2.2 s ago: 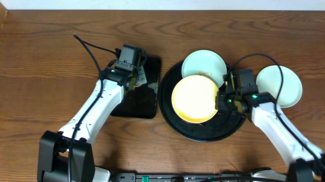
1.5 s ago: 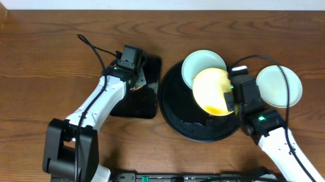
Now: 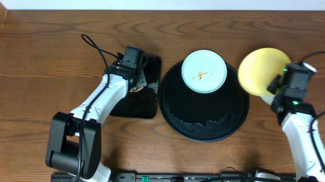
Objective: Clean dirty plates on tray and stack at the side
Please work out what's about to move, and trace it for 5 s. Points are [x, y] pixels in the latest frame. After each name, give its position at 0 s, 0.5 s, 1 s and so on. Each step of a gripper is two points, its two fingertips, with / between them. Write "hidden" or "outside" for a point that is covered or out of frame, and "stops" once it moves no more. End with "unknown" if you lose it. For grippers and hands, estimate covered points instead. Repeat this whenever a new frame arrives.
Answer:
yellow plate: [265, 72] [285, 78] [280, 85] stops
pale green plate: [204, 71] [204, 71] [204, 71] [204, 71] [201, 79] [199, 89] [199, 97] [200, 99] [199, 99] stops
green and orange sponge: [136, 82] [136, 82] [136, 82] [136, 82] [142, 80] [158, 81] [193, 88] [204, 96] [196, 95] [187, 95] [172, 78]
robot's left gripper: [133, 81]/[134, 81] [133, 81]/[134, 81] [133, 81]/[134, 81] [133, 81]/[134, 81] [133, 81]/[134, 81] [160, 77]/[161, 77] [195, 85]/[196, 86] [207, 98]/[208, 98] [206, 103]/[207, 103] [182, 94]/[183, 94] [171, 75]/[172, 75]
robot's right gripper: [289, 83]/[289, 83] [304, 91]/[306, 93] [251, 68]/[262, 71] [224, 73]/[233, 74] [219, 79]/[219, 79] [220, 90]/[220, 90] [221, 97]/[221, 97] stops

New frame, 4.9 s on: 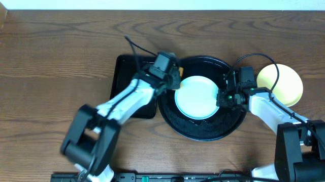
pale green plate: [197, 98] [198, 98] [211, 85] [224, 80] stops
green and orange sponge: [177, 78] [154, 77] [141, 78] [132, 81] [141, 83] [132, 84] [138, 86] [138, 87] [138, 87] [135, 87] [130, 87]
black rectangular tray: [135, 86] [135, 86] [135, 86] [134, 86] [132, 85] [124, 84] [130, 86] stops
robot's left gripper: [173, 78]/[174, 78] [151, 76]/[152, 76] [139, 79]/[140, 79] [128, 82]/[129, 81] [139, 85]/[139, 85] [129, 85]/[130, 84] [133, 88]/[134, 88] [137, 88]/[138, 88] [135, 89]/[136, 88] [131, 88]/[132, 88] [125, 86]/[126, 86]
robot's right gripper: [219, 99]/[219, 99] [220, 96]/[220, 96] [236, 81]/[236, 81] [248, 77]/[248, 77] stops

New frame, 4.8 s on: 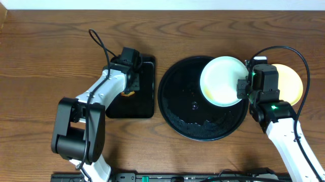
pale green plate: [224, 81] [224, 82] [224, 82] [224, 82] [224, 79] [218, 77] [218, 75] [222, 73] [225, 72] [248, 74] [272, 82]
green and orange sponge: [129, 85] [131, 89] [147, 93] [140, 92] [135, 91] stops
robot's left gripper: [125, 85]/[126, 85] [131, 90]/[132, 90] [145, 93]/[146, 93] [139, 92]/[140, 92] [133, 91]/[136, 91] [128, 83]/[144, 84] [122, 80]/[140, 80] stops
robot's right gripper: [249, 78]/[249, 78] [249, 78]/[249, 78] [249, 78]/[249, 78] [249, 78]/[249, 78] [249, 76]/[249, 76] [241, 69]/[241, 69] [237, 64]/[237, 64] [240, 63]/[240, 63] [241, 62]/[241, 62] [274, 76]/[274, 76] [309, 84]/[312, 88]

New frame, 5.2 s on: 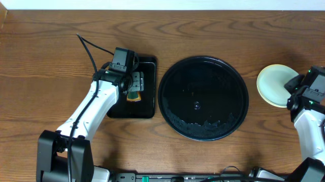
robot's left gripper: [121, 82]/[139, 82] [111, 84]/[130, 81] [98, 102]/[118, 99] [86, 110]/[108, 104] [83, 111]/[105, 105] [83, 111]/[105, 105] [83, 111]/[105, 106] [83, 111]/[105, 106] [83, 111]/[105, 106] [83, 111]/[105, 106] [83, 117]/[104, 111]
robot's right gripper: [298, 79]/[306, 88] [241, 78]/[263, 82] [239, 93]/[265, 96] [250, 103]/[280, 106] [247, 119]/[275, 123] [249, 112]/[279, 115] [257, 97]/[290, 98] [242, 103]/[271, 104] stops

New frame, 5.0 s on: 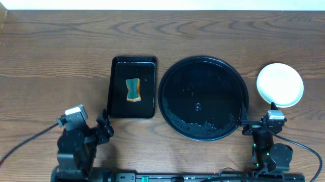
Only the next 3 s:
robot's left gripper: [83, 117]/[104, 111] [81, 101]/[103, 98] [88, 105]/[109, 103] stops

